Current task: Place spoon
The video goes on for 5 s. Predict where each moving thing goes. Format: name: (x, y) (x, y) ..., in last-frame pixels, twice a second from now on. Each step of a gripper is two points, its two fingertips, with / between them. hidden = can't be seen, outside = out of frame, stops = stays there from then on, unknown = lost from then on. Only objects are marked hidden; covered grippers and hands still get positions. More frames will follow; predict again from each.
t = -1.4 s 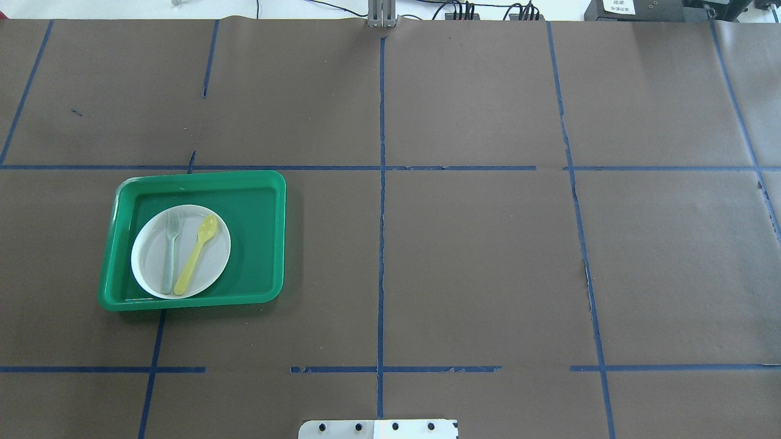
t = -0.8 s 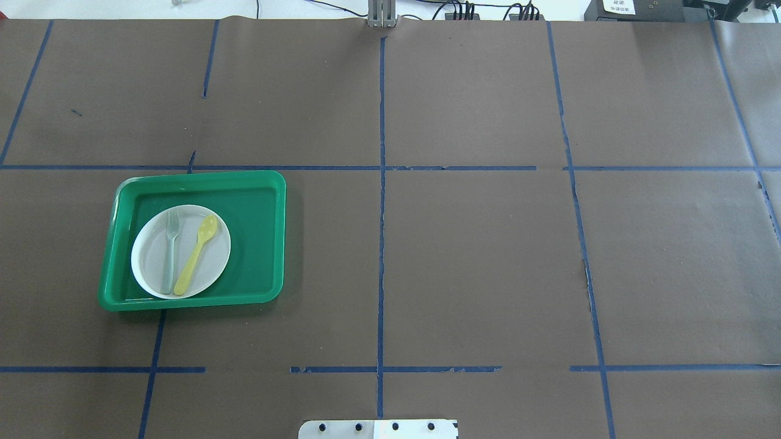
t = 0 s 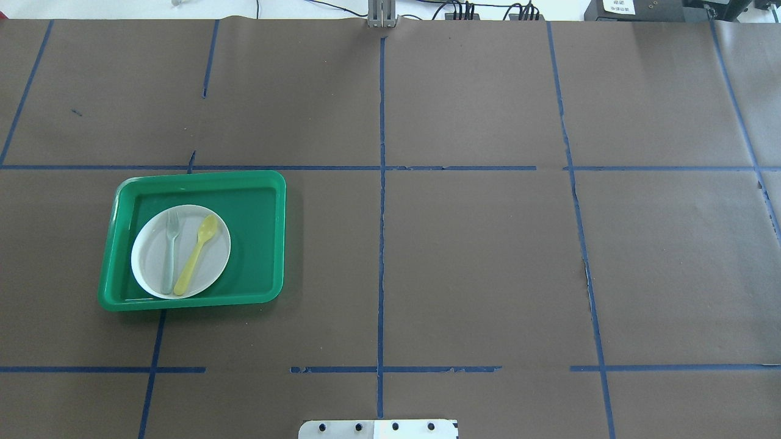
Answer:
robot's left gripper: outside (7, 180)/(59, 178) (111, 211)/(162, 205) (157, 234)/(201, 227) (176, 245)/(214, 241) (181, 248)/(214, 244) (183, 250)/(215, 246) (185, 249)/(217, 246) (185, 249)/(215, 247) (193, 250)/(208, 248) (196, 249)/(204, 248)

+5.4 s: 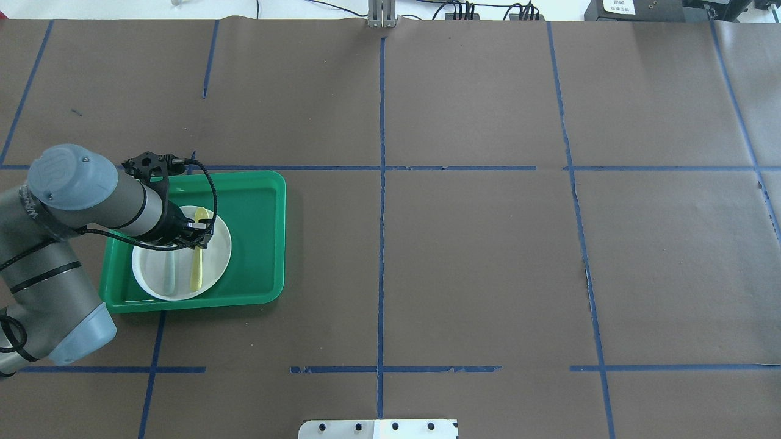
yellow plastic spoon: (199, 249) (190, 236) (199, 226) (230, 229) (246, 240) (251, 246) stops
robot's left gripper: (196, 245)/(203, 244) (176, 230)/(184, 230) (198, 218)/(206, 218) (228, 223)/(236, 223) (243, 237)/(250, 236) (247, 242)/(254, 242) (236, 241)/(265, 239) (217, 212)/(254, 210) (154, 146)/(206, 150) (5, 107)/(57, 123) outside

